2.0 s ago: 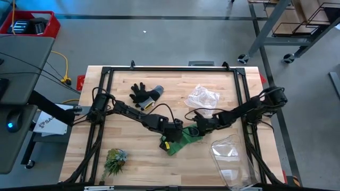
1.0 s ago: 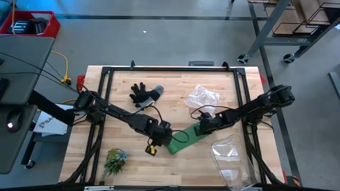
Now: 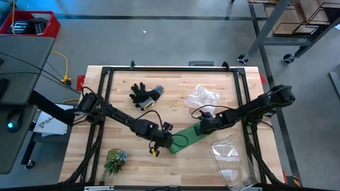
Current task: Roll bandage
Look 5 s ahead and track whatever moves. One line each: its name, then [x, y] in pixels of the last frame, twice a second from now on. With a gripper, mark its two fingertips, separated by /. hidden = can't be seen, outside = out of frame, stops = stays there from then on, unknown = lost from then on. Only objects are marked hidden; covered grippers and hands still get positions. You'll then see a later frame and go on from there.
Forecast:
robot's left gripper: [169, 142]/[169, 142] [169, 144]/[169, 144] [174, 144]/[174, 144] [170, 141]/[170, 141] [168, 143]/[168, 143] [173, 142]/[173, 142] [179, 141]/[179, 141] [187, 133]/[187, 133] [169, 146]/[169, 146] [174, 145]/[174, 145] [174, 145]/[174, 145]

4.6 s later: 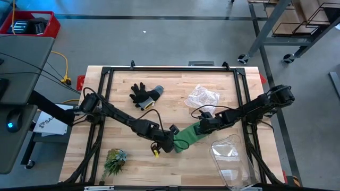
green bandage: [190, 136] [190, 136] [191, 136] [191, 136] [192, 135] [193, 134] stops
robot's left gripper: [174, 144]/[174, 144] [174, 145]/[174, 145] [179, 143]/[179, 143] [175, 142]/[175, 142] [171, 146]/[171, 146] [175, 142]/[175, 142] [185, 139]/[185, 139] [194, 139]/[194, 139] [196, 132]/[196, 132] [178, 142]/[178, 142] [179, 146]/[179, 146]
robot's right gripper: [200, 131]/[200, 131] [200, 131]/[200, 131] [200, 132]/[200, 132] [200, 132]/[200, 132] [200, 132]/[200, 132] [200, 132]/[200, 132] [200, 132]/[200, 132] [201, 130]/[201, 130] [206, 124]/[206, 124] [197, 130]/[197, 130] [196, 137]/[196, 137]

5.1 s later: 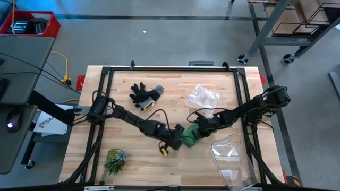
green bandage: [194, 134] [195, 133] [197, 131] [198, 130] [198, 127] [198, 127] [198, 127] [197, 128] [197, 131] [196, 133] [196, 134]
clear plastic bag: [202, 99] [202, 99] [202, 99] [202, 99] [203, 98] [203, 97] [203, 96] [202, 94] [201, 93] stops
robot's left gripper: [180, 144]/[180, 144] [181, 141]/[181, 141] [187, 137]/[187, 137] [188, 135]/[188, 135] [193, 130]/[193, 130] [196, 126]/[196, 126] [198, 125]/[198, 125] [185, 114]/[185, 114] [171, 121]/[171, 121] [170, 130]/[170, 130] [175, 127]/[175, 127]
robot's right gripper: [196, 137]/[196, 137] [196, 135]/[196, 135] [196, 135]/[196, 135] [199, 131]/[199, 131] [206, 120]/[206, 120] [209, 116]/[209, 116] [208, 119]/[208, 119] [203, 114]/[203, 114] [204, 119]/[204, 119] [206, 131]/[206, 131] [210, 126]/[210, 126]

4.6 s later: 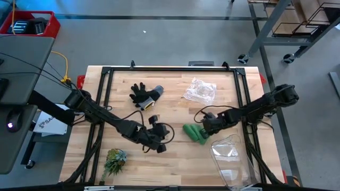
green bandage: [196, 134] [196, 134] [196, 134] [197, 134] [197, 134] [197, 131] [196, 129] [196, 127] stops
robot's left gripper: [169, 131]/[169, 131] [178, 126]/[178, 126] [200, 141]/[200, 141] [195, 143]/[195, 143] [197, 143]/[197, 143] [193, 136]/[193, 136] [185, 135]/[185, 135] [186, 133]/[186, 133] [185, 135]/[185, 135] [185, 126]/[185, 126] [184, 118]/[184, 118]
robot's right gripper: [207, 133]/[207, 133] [212, 123]/[212, 123] [222, 116]/[222, 116] [223, 111]/[223, 111] [222, 109]/[222, 109] [222, 108]/[222, 108] [212, 119]/[212, 119] [206, 131]/[206, 131] [204, 133]/[204, 133] [212, 133]/[212, 133] [212, 133]/[212, 133]

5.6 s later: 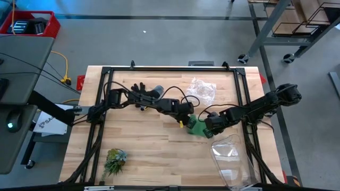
green bandage: [200, 127] [202, 127] [203, 127] [203, 127] [203, 127] [205, 128] stops
robot's left gripper: [188, 123]/[188, 123] [190, 124]/[190, 124] [194, 126]/[194, 126] [196, 126]/[196, 126] [197, 126]/[197, 126] [197, 127]/[197, 127] [197, 127]/[197, 127] [199, 127]/[199, 127] [195, 125]/[195, 125] [192, 128]/[192, 128] [194, 127]/[194, 127]
robot's right gripper: [212, 132]/[212, 132] [213, 131]/[213, 131] [208, 127]/[208, 127] [208, 128]/[208, 128] [210, 128]/[210, 128] [214, 131]/[214, 131] [215, 129]/[215, 129] [212, 127]/[212, 127] stops

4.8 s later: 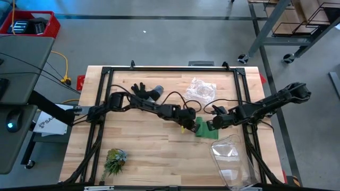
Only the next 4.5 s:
green bandage: [206, 129] [209, 128] [210, 128] [211, 128] [211, 129] [212, 130] stops
robot's left gripper: [194, 127]/[194, 127] [200, 127]/[200, 127] [203, 123]/[203, 123] [193, 101]/[193, 101] [205, 112]/[205, 112] [210, 116]/[210, 116] [209, 120]/[209, 120] [209, 119]/[209, 119] [209, 119]/[209, 119] [205, 117]/[205, 117]
robot's right gripper: [212, 125]/[212, 125] [212, 126]/[212, 126] [217, 124]/[217, 124] [216, 127]/[216, 127] [224, 120]/[224, 120] [221, 121]/[221, 121] [215, 134]/[215, 134] [210, 141]/[210, 141] [210, 136]/[210, 136] [208, 129]/[208, 129]

